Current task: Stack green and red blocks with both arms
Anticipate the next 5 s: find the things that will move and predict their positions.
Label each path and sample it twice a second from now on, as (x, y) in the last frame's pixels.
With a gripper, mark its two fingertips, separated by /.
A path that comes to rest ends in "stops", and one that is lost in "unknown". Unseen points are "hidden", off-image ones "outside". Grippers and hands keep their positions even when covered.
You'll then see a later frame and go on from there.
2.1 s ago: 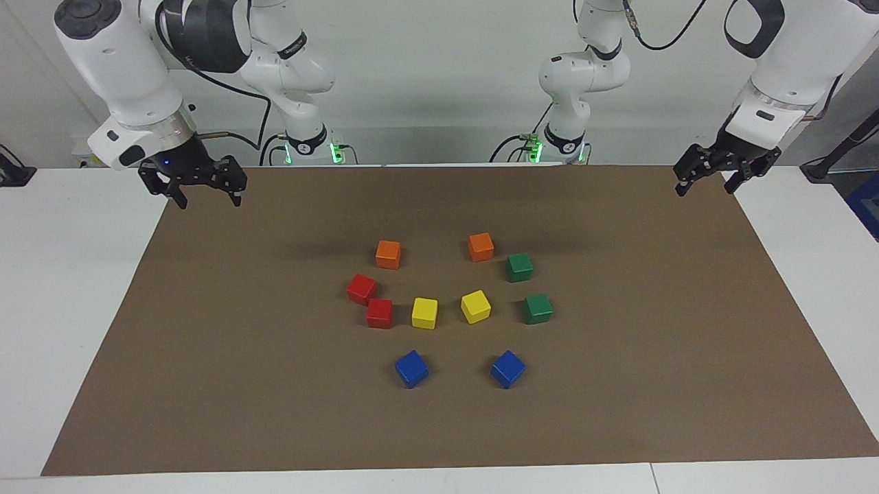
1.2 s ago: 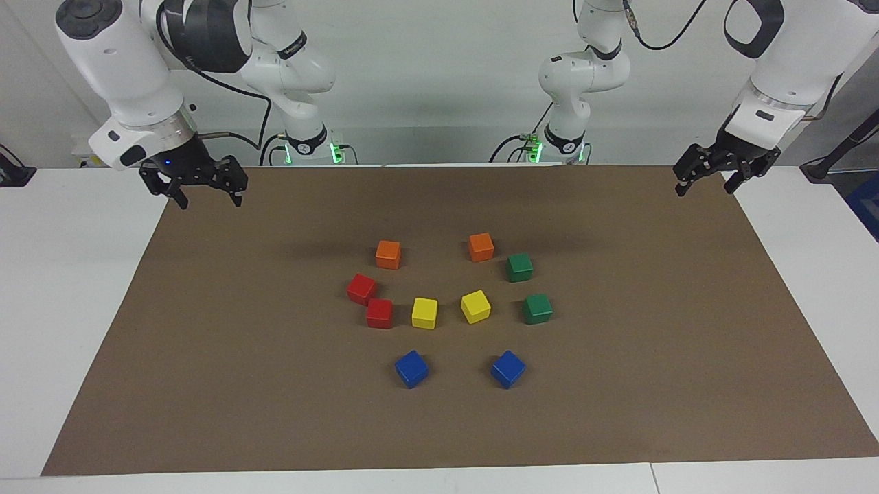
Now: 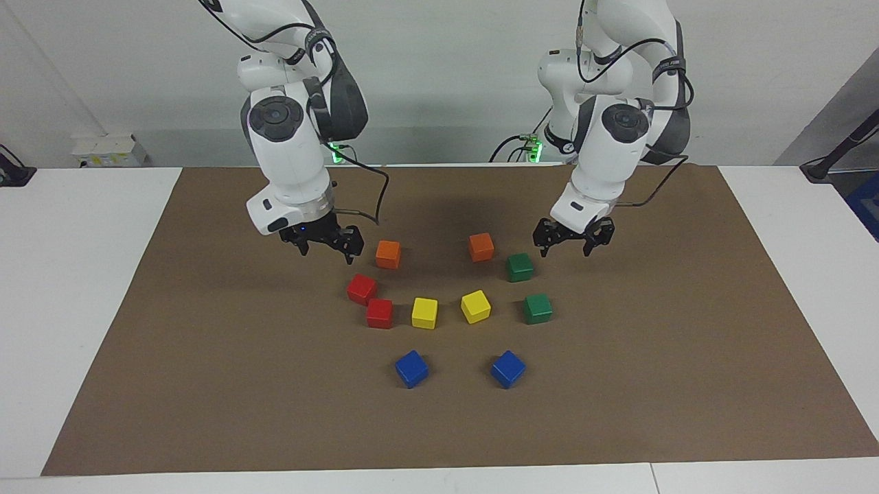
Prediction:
green block: (519, 268) (519, 268) (519, 268) (519, 268) (519, 268) (519, 268) (519, 268) (540, 267) (591, 262) (661, 254) (689, 253)
robot's left gripper: (545, 255)/(584, 254) (517, 267)/(554, 263) (506, 270)/(541, 267) (505, 273)/(539, 270) (503, 278)/(537, 274) (505, 279)/(536, 276) (510, 280)/(530, 278) (518, 280)/(538, 278) (577, 273)/(599, 271) (649, 262)/(672, 263) (675, 264)/(696, 264)
robot's right gripper: (308, 252)/(349, 261) (317, 257)/(355, 270) (322, 267)/(358, 280) (339, 273)/(375, 284) (344, 281)/(380, 292) stops

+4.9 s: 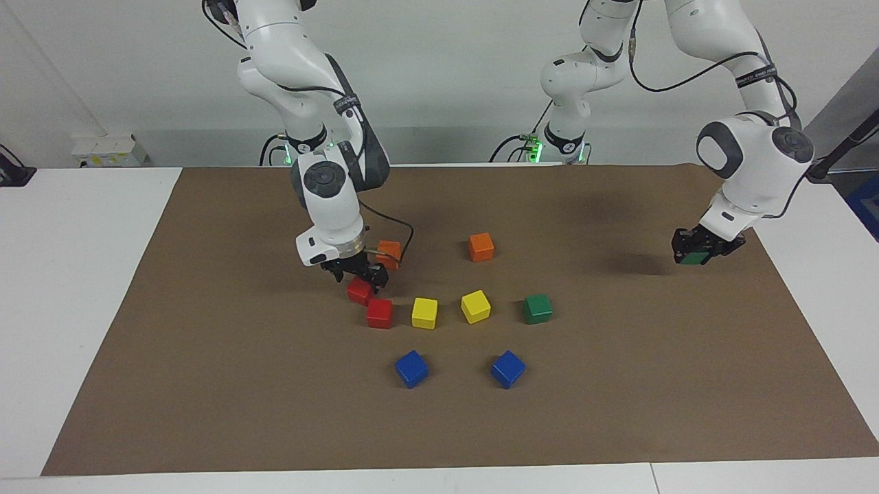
red block: (363, 288) (363, 288) (357, 290) (290, 293) (241, 297) (244, 300) stops
green block: (694, 252) (676, 255) (670, 255) stops
robot's left gripper: (680, 261)/(702, 261) (664, 264)/(684, 264) (660, 265)/(680, 264) (659, 266)/(679, 264) (658, 267)/(677, 265) (656, 268)/(676, 266) (652, 267)/(685, 265) (663, 270)/(702, 271) (600, 285)/(640, 284) (543, 298)/(582, 299) (525, 311)/(563, 312)
robot's right gripper: (342, 281)/(376, 291) (343, 282)/(376, 293) (348, 288)/(368, 294) (265, 294)/(289, 294) (229, 298)/(253, 296) (233, 301)/(257, 299) (234, 303)/(257, 300) (236, 302)/(259, 300) (237, 304)/(260, 301) (231, 303)/(264, 300) (224, 301)/(263, 297)

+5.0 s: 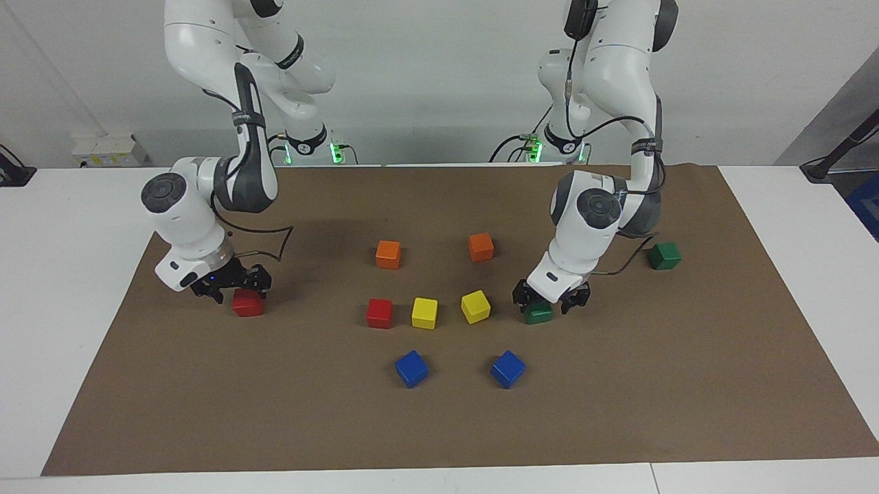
red block: (379, 313) (379, 313) (379, 313) (379, 313) (379, 313) (379, 313) (379, 313) (379, 313) (371, 315) (315, 293) (235, 267)
green block: (537, 309) (537, 309) (538, 309) (551, 311) (623, 283) (673, 261) (685, 253) (682, 248) stops
robot's left gripper: (525, 311)/(563, 312) (517, 313)/(554, 313) (522, 314)/(547, 315) (536, 317)/(558, 317) (607, 288)/(629, 285) (663, 265)/(685, 264) (677, 258)/(697, 258) (665, 255)/(685, 254) stops
robot's right gripper: (223, 301)/(263, 297) (227, 273)/(270, 275) (318, 277)/(361, 282) (346, 299)/(389, 305) (348, 309)/(389, 314) (350, 310)/(390, 314) (354, 310)/(392, 313) (356, 311)/(394, 314) (359, 313)/(389, 315) (317, 303)/(341, 305) (216, 270)/(243, 269)

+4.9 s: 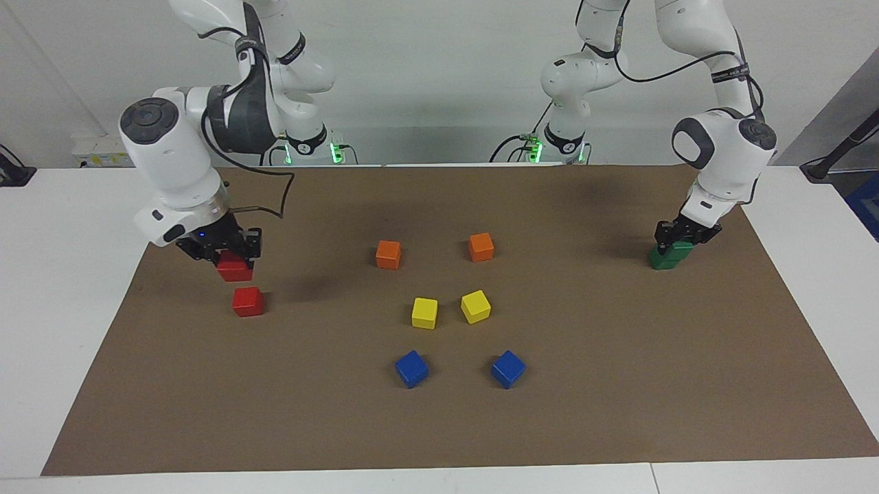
red block: (235, 266) (234, 277) (233, 287) (235, 291) stops
robot's left gripper: (663, 253)/(683, 252) (659, 251)/(694, 250) (682, 244)/(720, 243) (704, 222)/(743, 217) (702, 199)/(739, 192) (680, 200)/(723, 193) (685, 200)/(729, 193) (684, 199)/(726, 193) (685, 199)/(728, 192) (688, 198)/(730, 192) (697, 197)/(739, 190)
robot's right gripper: (223, 267)/(250, 266) (216, 284)/(241, 282) (223, 289)/(247, 288) (225, 294)/(249, 293) (227, 297)/(250, 295) (228, 298)/(252, 297) (228, 299)/(251, 298) (228, 298)/(251, 297) (229, 296)/(252, 295) (229, 296)/(252, 295) (224, 292)/(263, 290)

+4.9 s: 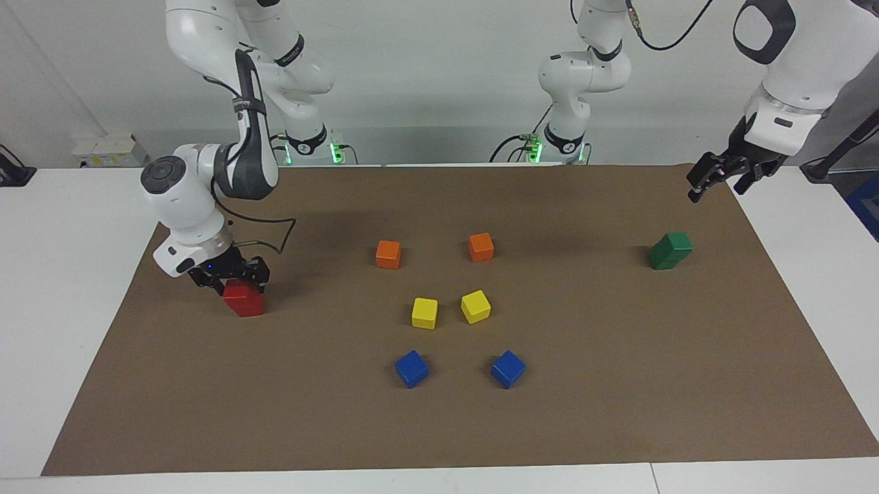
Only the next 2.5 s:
robot's right gripper: (225, 293)/(261, 291) (220, 287)/(261, 284) (203, 233)/(252, 229) (197, 203)/(246, 200) stops

